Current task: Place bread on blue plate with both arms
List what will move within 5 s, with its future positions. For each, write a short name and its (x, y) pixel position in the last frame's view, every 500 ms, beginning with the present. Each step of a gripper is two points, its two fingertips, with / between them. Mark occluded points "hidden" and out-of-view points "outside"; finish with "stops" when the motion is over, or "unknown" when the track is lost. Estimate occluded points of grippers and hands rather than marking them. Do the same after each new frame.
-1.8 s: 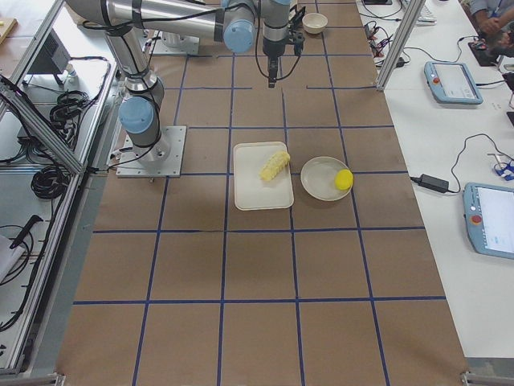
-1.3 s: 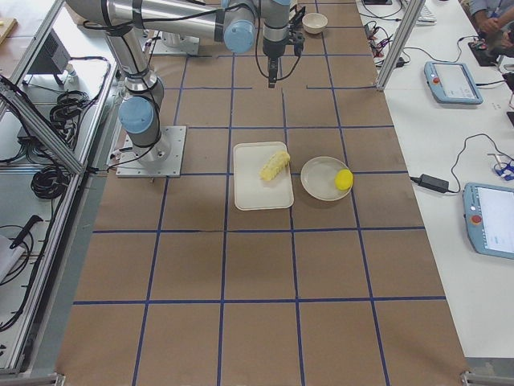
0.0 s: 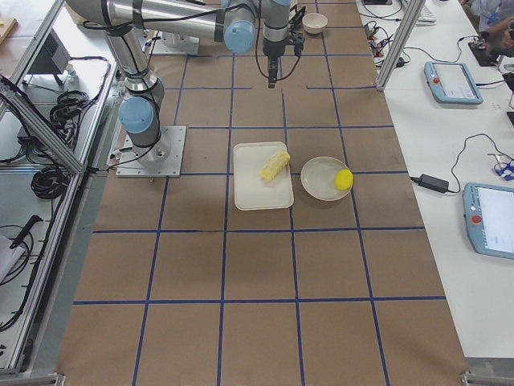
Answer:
blue plate: hidden hidden hidden hidden hidden (289, 14) (287, 28) (284, 50) (281, 72) (280, 81) (280, 82)
robot's left gripper: outside outside outside outside outside outside (292, 21)/(292, 22) (291, 51)/(292, 52) (282, 64)/(282, 65) (283, 60)/(284, 63) (286, 29)/(288, 39)

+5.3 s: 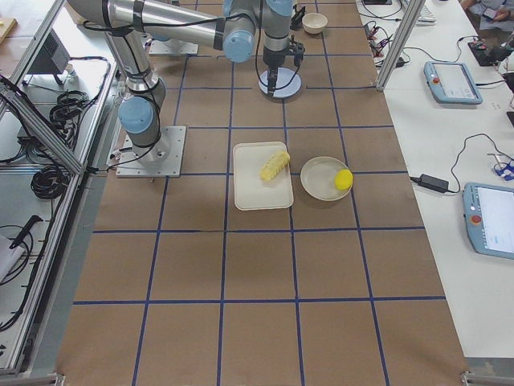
yellow bread: (275, 165) (275, 165) (275, 165) (275, 165) (275, 167) (275, 168) (274, 163) (272, 154) (283, 117) (293, 80) (294, 73)
robot's left gripper: (282, 6)/(283, 17) outside/(270, 4) outside/(267, 4) outside/(267, 6) stops
robot's right gripper: (272, 79)/(271, 96) (271, 89)/(269, 105) (272, 112)/(271, 130) (275, 136)/(282, 151) (272, 151)/(285, 165) (271, 162)/(283, 173) (276, 168)/(279, 171) (274, 153)/(275, 155) (281, 115)/(282, 116) (292, 80)/(293, 81) (293, 72)/(294, 73)

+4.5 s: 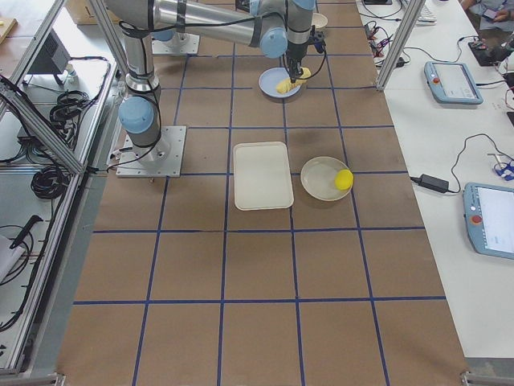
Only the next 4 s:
yellow bread: (293, 80) (294, 74) (291, 74) (286, 79) (283, 87) stops
robot's right gripper: (292, 81)/(293, 82) (293, 72)/(294, 73) (289, 70)/(290, 72) (283, 76)/(284, 78) (281, 74)/(283, 80) (293, 59)/(297, 73) (302, 56)/(305, 73) (290, 57)/(292, 73) (286, 58)/(287, 74)

